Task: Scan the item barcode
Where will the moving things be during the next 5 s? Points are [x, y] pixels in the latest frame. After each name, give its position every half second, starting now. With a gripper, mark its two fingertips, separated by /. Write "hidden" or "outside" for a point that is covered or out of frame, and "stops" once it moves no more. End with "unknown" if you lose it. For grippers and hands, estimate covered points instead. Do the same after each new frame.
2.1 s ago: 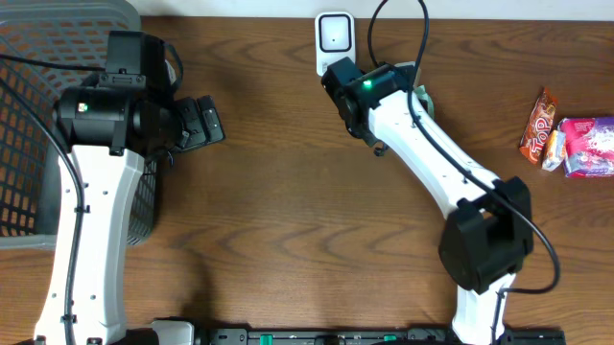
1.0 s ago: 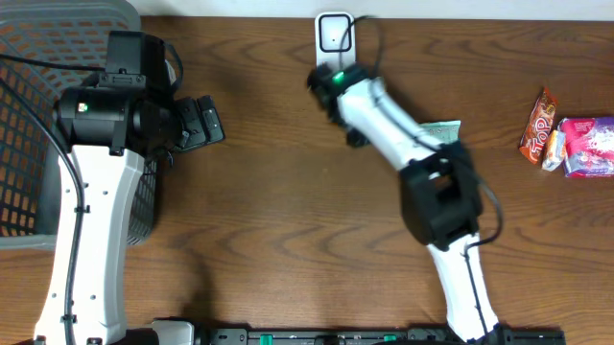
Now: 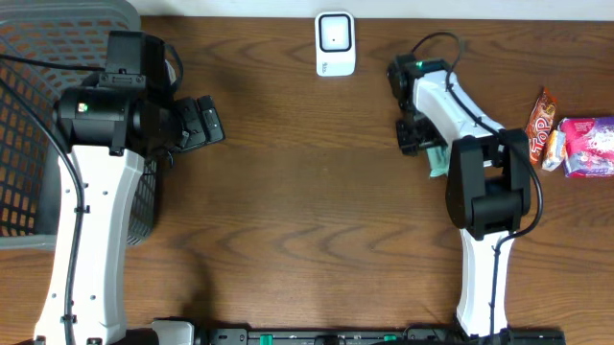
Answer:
teal snack packet: [442, 153] [449, 154] [424, 154] [400, 154] [385, 154] [380, 152] [373, 148] hidden [382, 139] [388, 133] [395, 137]
right gripper: [429, 147]/[447, 140] [442, 149]/[452, 146] [421, 146]/[438, 149] [400, 142]/[425, 152] [386, 142]/[414, 156] [384, 145]/[402, 150] [380, 137]/[388, 128] [372, 136]/[381, 125] [361, 159]/[370, 146] [372, 142]/[382, 130] [386, 129]/[405, 125]

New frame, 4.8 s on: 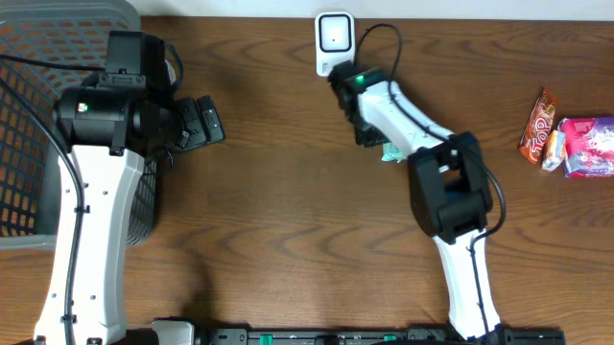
teal snack packet: [394, 137] [397, 137] [397, 137] [377, 111] [361, 80] [349, 45] [353, 29] [457, 84] [522, 123] stops
right gripper: [383, 137]/[396, 129] [391, 116]/[419, 118] [394, 124]/[416, 126] [376, 109]/[386, 110] [360, 83]/[366, 85] [346, 50]/[351, 54] [350, 33]/[354, 37] [461, 71]/[473, 82] [539, 109]/[568, 123] [529, 146]/[555, 145] [519, 210]/[543, 195]

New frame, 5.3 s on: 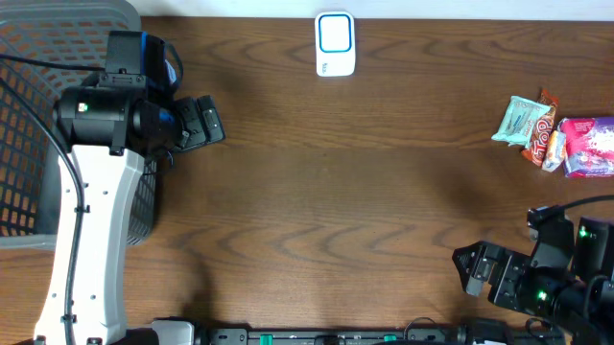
right gripper: [513, 273]/[537, 249] [513, 273]/[537, 249] [498, 281]/[533, 261] [478, 259]/[525, 241] [458, 230]/[517, 212] [441, 205]/[508, 187] [437, 197]/[500, 182] [434, 199]/[493, 188] [437, 198]/[495, 189] stops

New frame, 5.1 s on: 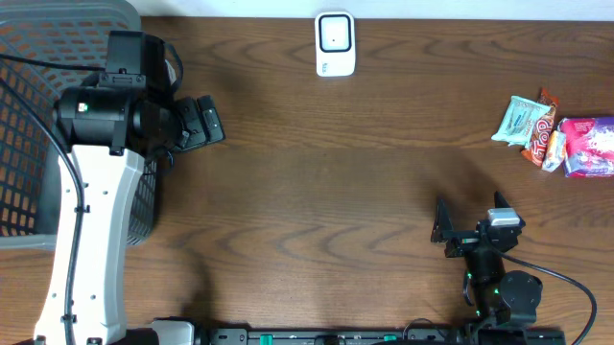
left gripper: [173, 125]/[134, 125] [178, 159]/[139, 159] [184, 194]/[144, 194] [209, 198]/[161, 195] [227, 200]/[175, 194] [221, 198]/[166, 194] stops

